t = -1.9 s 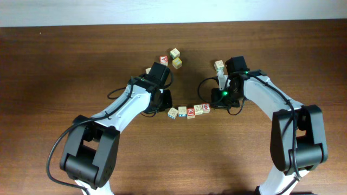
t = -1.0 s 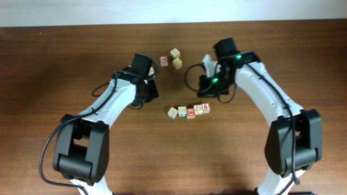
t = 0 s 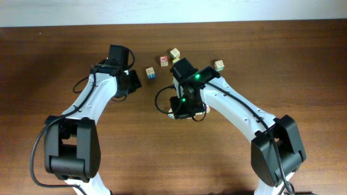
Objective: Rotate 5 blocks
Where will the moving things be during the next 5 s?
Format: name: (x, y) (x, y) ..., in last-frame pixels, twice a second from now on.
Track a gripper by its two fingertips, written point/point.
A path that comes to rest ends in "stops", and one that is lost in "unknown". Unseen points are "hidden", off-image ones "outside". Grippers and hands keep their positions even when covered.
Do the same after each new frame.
robot's left gripper: (132, 87)/(132, 87) (132, 86)/(132, 86) (132, 87)/(132, 87) (132, 87)/(132, 87) (132, 87)/(132, 87) (132, 88)/(132, 88) (132, 88)/(132, 88) (132, 89)/(132, 89) (130, 85)/(130, 85) (114, 85)/(114, 85) (114, 85)/(114, 85)
robot's right gripper: (178, 117)/(178, 117) (185, 121)/(185, 121) (191, 121)/(191, 121) (190, 121)/(190, 121) (190, 121)/(190, 121) (190, 121)/(190, 121) (189, 120)/(189, 120) (190, 121)/(190, 121) (175, 118)/(175, 118) (170, 119)/(170, 119) (168, 119)/(168, 119)

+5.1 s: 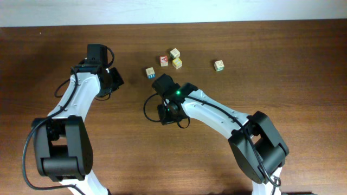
robot's left gripper: (114, 85)/(114, 85) (114, 86)/(114, 86) (114, 86)/(114, 86) (114, 86)/(114, 86) (103, 87)/(103, 87) stops
robot's right gripper: (168, 119)/(168, 119) (169, 120)/(169, 120) (173, 117)/(173, 117) (170, 113)/(170, 113) (164, 104)/(164, 104) (169, 101)/(170, 101) (170, 105)/(170, 105) (162, 107)/(163, 107) (169, 110)/(169, 110) (171, 110)/(171, 110) (161, 101)/(161, 101)

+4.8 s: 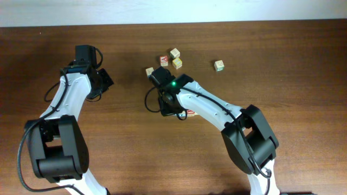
robot's right gripper: (171, 109)/(172, 109) (163, 107)/(163, 107) (170, 109)/(170, 109) (163, 105)/(163, 105) (169, 111)/(169, 111) (166, 103)/(166, 103) (175, 95)/(175, 95) (174, 101)/(174, 101) (175, 103)/(175, 103) stops

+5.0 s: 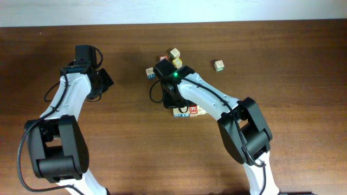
robot's left gripper: (103, 87)/(103, 87) (103, 87)/(103, 87) (103, 87)/(103, 87) (118, 83)/(118, 83) (129, 80)/(129, 80) (129, 78)/(129, 78) (129, 77)/(129, 77) (129, 77)/(129, 77) stops
robot's right gripper: (176, 105)/(176, 105) (176, 105)/(176, 105) (179, 95)/(180, 95) (210, 83)/(211, 83) (198, 97)/(198, 97) (198, 99)/(198, 99) (199, 101)/(199, 101) (200, 102)/(200, 102) stops

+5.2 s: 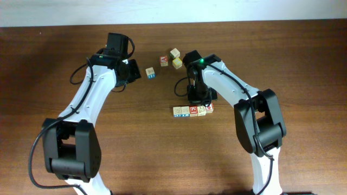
robot's left gripper: (131, 76)/(131, 76) (131, 76)/(131, 76) (131, 76)/(131, 76) (131, 76)/(131, 76) (131, 76)/(131, 76) (131, 76)/(131, 76) (131, 76)/(131, 76) (131, 80)/(131, 80) (151, 86)/(151, 86) (153, 88)/(153, 88) (159, 107)/(159, 107)
robot's right gripper: (199, 104)/(199, 104) (206, 94)/(206, 94) (207, 101)/(207, 101) (207, 102)/(207, 102) (207, 103)/(207, 103) (206, 103)/(206, 103) (206, 104)/(206, 104) (219, 70)/(220, 70) (248, 42)/(249, 42) (263, 76)/(264, 76) (234, 102)/(234, 102)

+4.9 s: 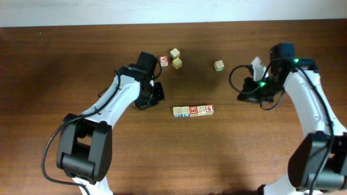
robot's left gripper: (158, 103)/(158, 103) (163, 109)/(163, 109) (168, 112)/(168, 112) (172, 112)/(172, 112) stops
robot's right gripper: (237, 99)/(237, 99) (231, 103)/(231, 103) (221, 104)/(221, 104) (222, 104)/(222, 104) (223, 104)/(223, 104) (223, 105)/(223, 105) (216, 110)/(217, 110) (214, 108)/(214, 108) stops

